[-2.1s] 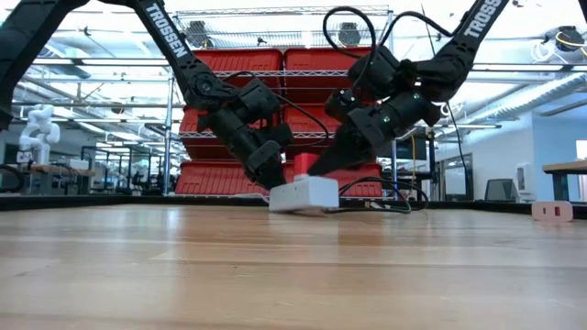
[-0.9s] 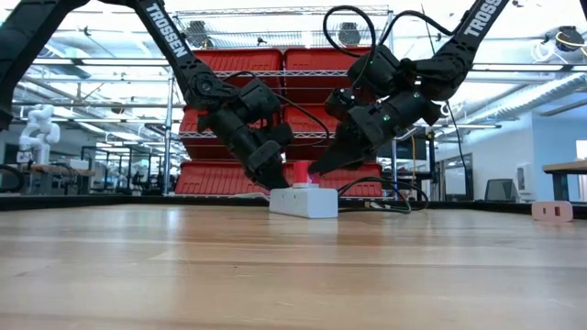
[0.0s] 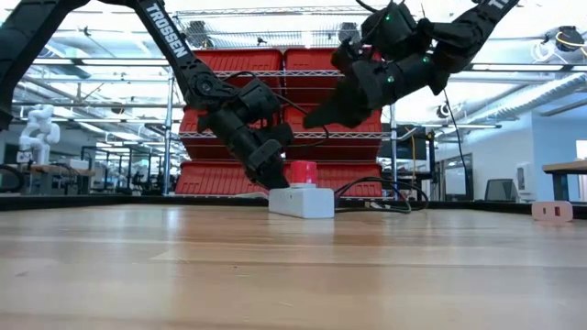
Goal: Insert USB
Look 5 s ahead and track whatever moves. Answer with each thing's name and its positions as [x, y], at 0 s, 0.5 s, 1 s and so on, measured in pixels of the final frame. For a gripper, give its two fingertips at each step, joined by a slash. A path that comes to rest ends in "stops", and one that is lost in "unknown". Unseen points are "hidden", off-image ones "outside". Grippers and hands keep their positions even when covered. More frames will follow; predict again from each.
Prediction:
red and white USB charger: [304, 174] [301, 174] [289, 174] stops
robot's right gripper: [303, 124]/[303, 128] [304, 169]/[304, 169] [297, 179]/[297, 179] [294, 157]/[294, 158] [350, 182]/[354, 186] [334, 171]/[346, 182] [338, 179]/[345, 185] [322, 190]/[340, 204] [340, 184]/[350, 188] [329, 173]/[332, 171] [323, 196]/[322, 192]

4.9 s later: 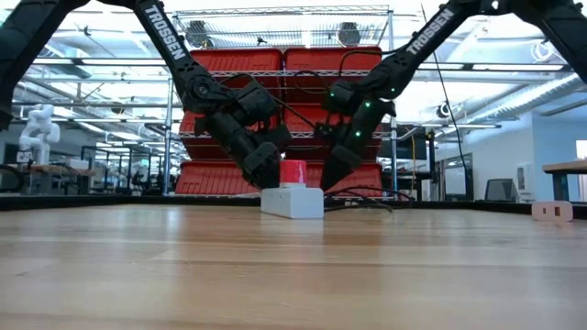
black USB cable: [367, 199] [370, 202] [378, 196] [393, 167] [413, 158] [405, 167] [397, 176] [391, 182] stops
robot's left gripper: [292, 201]/[292, 201] [292, 201]/[292, 201] [294, 194]/[294, 194] [297, 180]/[297, 180] [299, 176]/[299, 176] [304, 133]/[304, 132] [311, 135]/[315, 131] [311, 133]/[316, 131] [314, 132]/[318, 130] [316, 143]/[319, 143] [321, 138]/[321, 138]
robot's right gripper: [321, 191]/[321, 187] [330, 199]/[329, 198] [339, 175]/[339, 175] [356, 112]/[356, 112] [363, 87]/[363, 87] [366, 133]/[366, 133] [349, 152]/[349, 152] [341, 150]/[341, 150] [336, 147]/[336, 147] [336, 147]/[336, 147] [341, 145]/[341, 145]

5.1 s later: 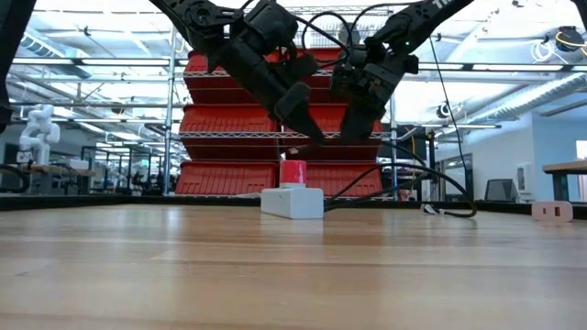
black USB cable: [391, 179] [391, 178] [391, 178] [392, 178] [398, 163] [404, 152] [368, 142] [320, 125] [327, 133] [334, 141] [335, 147]
robot's left gripper: [322, 137]/[322, 137] [323, 135]/[327, 134] [320, 141]/[325, 141] [336, 139]/[337, 139] [344, 118]/[345, 118] [355, 92]/[355, 92] [320, 70]/[320, 70] [301, 68]/[301, 68] [297, 78]/[297, 78] [298, 82]/[298, 82] [301, 74]/[301, 74]
robot's right gripper: [342, 141]/[342, 141] [341, 139]/[341, 139] [340, 138]/[340, 138] [346, 138]/[346, 138] [352, 93]/[351, 95] [351, 66]/[348, 73] [346, 60]/[345, 66] [332, 20]/[328, 30] [352, 61]/[355, 66] [334, 16]/[332, 27] [307, 63]/[306, 73]

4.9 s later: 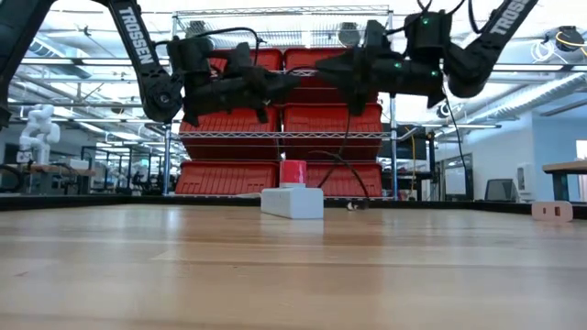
black USB cable: [339, 147] [320, 148] [323, 145] [325, 141] [329, 139] [333, 146] [338, 151] [338, 150] [334, 146] [330, 142] [331, 142]
robot's left gripper: [301, 76]/[301, 76] [300, 64]/[300, 64] [298, 61]/[298, 61] [301, 62]/[299, 60] [302, 69]/[299, 63] [305, 94]/[303, 83] [304, 100]/[312, 100] [297, 85]/[306, 88] [293, 83]/[302, 87] [289, 88]/[299, 90] [297, 82]/[303, 84]
robot's right gripper: [312, 64]/[311, 74] [290, 56]/[287, 70] [285, 44]/[284, 47] [294, 37]/[294, 37] [304, 54]/[304, 54] [306, 70]/[306, 70] [310, 85]/[310, 85] [306, 79]/[306, 79] [302, 68]/[302, 68] stops

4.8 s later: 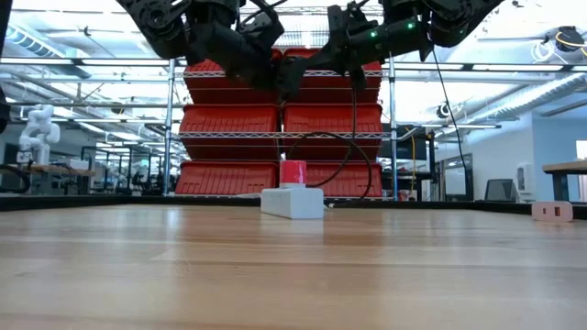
black USB cable: [330, 142] [331, 143] [332, 143] [332, 143] [332, 143] [334, 144] [341, 148] [351, 148] [358, 147] [358, 144] [355, 141]
robot's left gripper: [290, 84]/[297, 86] [297, 83]/[303, 83] [301, 86]/[301, 87] [293, 85]/[302, 86] [299, 86]/[311, 88] [302, 88]/[306, 89] [315, 94]/[316, 94] [329, 89]/[329, 89] [320, 81]/[320, 80] [309, 92]/[309, 92] [296, 100]/[296, 100]
robot's right gripper: [303, 65]/[303, 65] [303, 67]/[303, 67] [306, 69]/[306, 69] [306, 69]/[306, 69] [304, 65]/[304, 65] [306, 70]/[306, 70] [308, 77]/[308, 77] [316, 75]/[317, 76] [334, 74]/[337, 76] [339, 60]/[342, 64] [338, 60]/[341, 64]

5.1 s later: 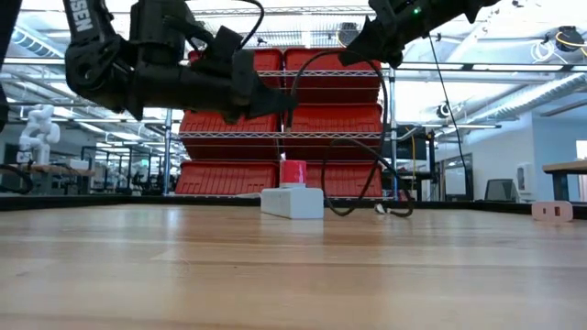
robot's left gripper: [297, 101]/[298, 101] [301, 118]/[301, 118] [300, 128]/[301, 128] [293, 127]/[294, 127] [294, 126]/[295, 126] [297, 129]/[297, 128] [301, 125]/[302, 125] [297, 129]/[297, 128] [296, 130]/[297, 130] [292, 133]/[292, 133] [291, 133]/[291, 133]

